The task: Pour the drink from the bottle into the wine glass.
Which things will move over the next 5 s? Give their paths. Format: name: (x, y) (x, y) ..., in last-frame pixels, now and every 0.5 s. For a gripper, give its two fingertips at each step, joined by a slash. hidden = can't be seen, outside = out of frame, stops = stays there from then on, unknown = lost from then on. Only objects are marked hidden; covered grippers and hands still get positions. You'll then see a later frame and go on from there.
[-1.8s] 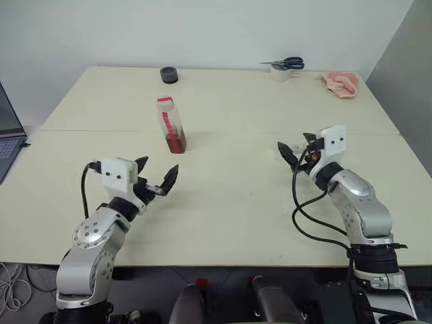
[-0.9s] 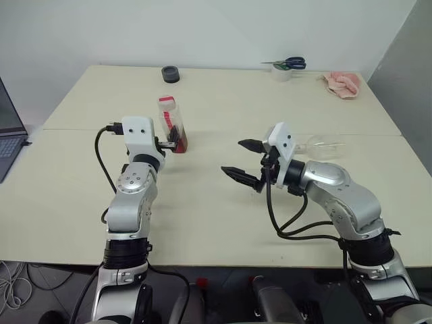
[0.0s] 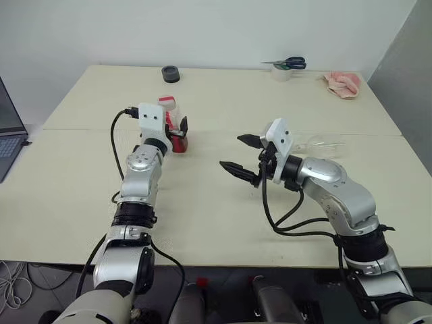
clear drink bottle with red stripe: (172, 126) (175, 125) (200, 139) (215, 148) (217, 150) (222, 150) (226, 151) (229, 154) (230, 154) (236, 161) (237, 163)
white bottle cap with red stripe: (165, 103) (172, 102) (196, 111) (213, 119) (218, 122) (222, 121) (226, 122) (229, 125) (232, 125) (239, 133) (239, 136)
left gripper: (155, 114)/(186, 116) (163, 111)/(185, 111) (190, 120)/(212, 127) (208, 128)/(229, 139) (210, 130)/(232, 142) (215, 130)/(237, 142) (219, 131)/(241, 144) (222, 134)/(243, 146) (224, 134)/(245, 146) (231, 141)/(252, 155) (232, 143)/(252, 158)
right gripper: (219, 162)/(237, 138) (220, 161)/(238, 136) (212, 135)/(232, 115) (206, 123)/(227, 106) (205, 126)/(222, 112) (212, 126)/(220, 112) (213, 134)/(219, 109) (211, 133)/(225, 110) (213, 128)/(227, 113) (223, 140)/(226, 125) (230, 148)/(230, 121)

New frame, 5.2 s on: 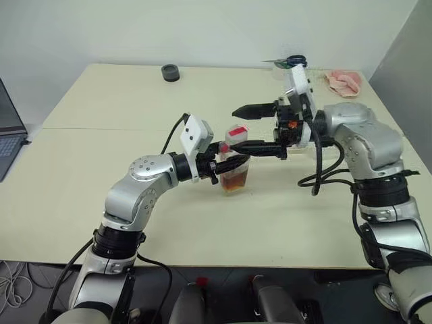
left gripper: (229, 142)/(250, 157) (232, 142)/(253, 156) (233, 141)/(254, 156) (237, 142)/(258, 158) (235, 142)/(255, 157) (233, 140)/(254, 154) stops
right gripper: (229, 147)/(232, 114) (215, 143)/(232, 117) (225, 139)/(237, 123) (231, 144)/(234, 127) (232, 148)/(233, 125) (233, 136)/(242, 106) (228, 136)/(241, 109) (223, 136)/(239, 111) stops

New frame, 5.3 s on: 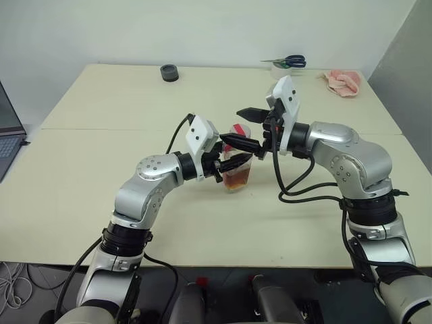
clear drink bottle with red stripe: (237, 161) (237, 161) (238, 161) (238, 161) (238, 161) (237, 159) (235, 159) (236, 157) (220, 146) (169, 133) (130, 137)
white bottle cap with red stripe: (240, 132) (240, 133) (240, 134) (240, 134) (247, 134) (280, 136) (313, 153) (321, 171) (325, 182) stops
left gripper: (232, 141)/(252, 155) (232, 141)/(252, 155) (232, 141)/(252, 156) (232, 141)/(253, 156) (232, 141)/(253, 156) (231, 140)/(252, 155) (229, 140)/(250, 154) (230, 138)/(251, 152) (213, 129)/(233, 140) (157, 117)/(178, 122) (113, 121)/(137, 122)
right gripper: (219, 136)/(236, 113) (229, 142)/(244, 118) (232, 143)/(245, 119) (229, 139)/(241, 121) (236, 136)/(245, 124) (268, 136)/(281, 127) (304, 151)/(319, 148) (308, 169)/(327, 165) (289, 174)/(308, 160) (233, 165)/(248, 136) (198, 164)/(211, 135)

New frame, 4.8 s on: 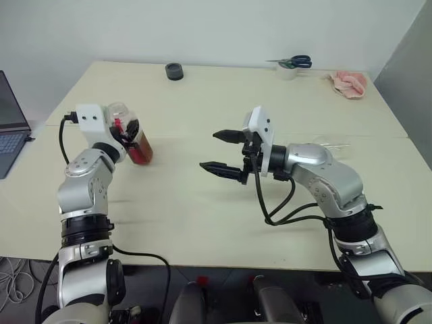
clear drink bottle with red stripe: (131, 135) (128, 140) (127, 141) (124, 143) (123, 144) (122, 145) (119, 145) stops
clear wine glass: (313, 147) (313, 147) (313, 147) (311, 147) (309, 147) (308, 146) (308, 146) (307, 145) (304, 140) (227, 118) (219, 144)
left gripper: (115, 119)/(137, 119) (111, 124)/(138, 125) (106, 144)/(141, 146) (141, 153)/(170, 163) (187, 154)/(208, 174) (205, 155)/(223, 179) (200, 155)/(219, 178) (197, 153)/(216, 175) (194, 151)/(215, 173) (173, 144)/(197, 163) (165, 167)/(188, 184)
right gripper: (199, 164)/(213, 135) (195, 164)/(208, 136) (197, 164)/(211, 136) (234, 155)/(245, 147) (274, 145)/(285, 163) (290, 143)/(296, 167) (298, 135)/(295, 157) (296, 132)/(292, 151) (289, 136)/(291, 145) (218, 137)/(228, 135) (215, 157)/(225, 154)

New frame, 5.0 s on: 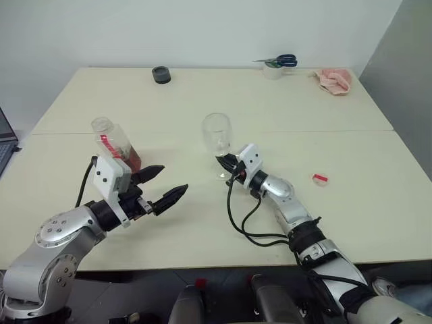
clear drink bottle with red stripe: (117, 146) (117, 146) (120, 145) (124, 144) (125, 143) (125, 143) (126, 143) (126, 142) (149, 121) (188, 85) (199, 93)
white bottle cap with red stripe: (321, 180) (321, 180) (322, 180) (324, 181) (325, 182) (325, 182) (325, 182) (325, 182) (327, 182) (331, 184) hidden
clear wine glass: (219, 144) (219, 143) (224, 143) (226, 143) (227, 143) (227, 143) (227, 143) (227, 143) (229, 143) stops
left gripper: (165, 167)/(188, 184) (165, 167)/(188, 185) (140, 160)/(169, 173) (111, 152)/(145, 157) (97, 142)/(134, 142) (102, 136)/(137, 136) (106, 131)/(136, 131) (110, 126)/(135, 126) (145, 101)/(165, 110) (201, 62)/(215, 86) (221, 79)/(219, 102)
right gripper: (215, 157)/(225, 154) (215, 156)/(225, 153) (223, 144)/(233, 126) (233, 122)/(242, 91) (232, 114)/(239, 79) (232, 116)/(238, 82) (231, 117)/(238, 83) (230, 119)/(239, 85) (243, 135)/(255, 103) (264, 163)/(281, 134) (270, 165)/(290, 138)

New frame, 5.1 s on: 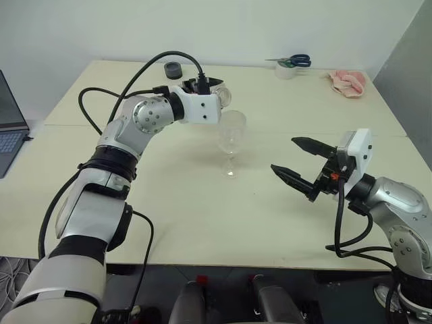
clear drink bottle with red stripe: (200, 95) (202, 88) (205, 82) (208, 80) (210, 82) (210, 80) (209, 79) (210, 76) (210, 77) (206, 79) (198, 80)
left gripper: (223, 81)/(220, 104) (225, 77)/(220, 100) (228, 74)/(221, 97) (233, 73)/(224, 95) (235, 74)/(225, 97) (235, 74)/(225, 96) (234, 73)/(224, 95) (236, 71)/(225, 93) (236, 72)/(226, 94) (229, 68)/(226, 90) (216, 60)/(225, 84)
right gripper: (271, 165)/(291, 139) (274, 164)/(294, 138) (277, 162)/(298, 137) (277, 160)/(299, 135) (277, 157)/(299, 132) (275, 157)/(297, 132) (274, 157)/(296, 132) (274, 157)/(296, 132) (274, 156)/(295, 131) (272, 152)/(293, 126) (268, 144)/(290, 117)

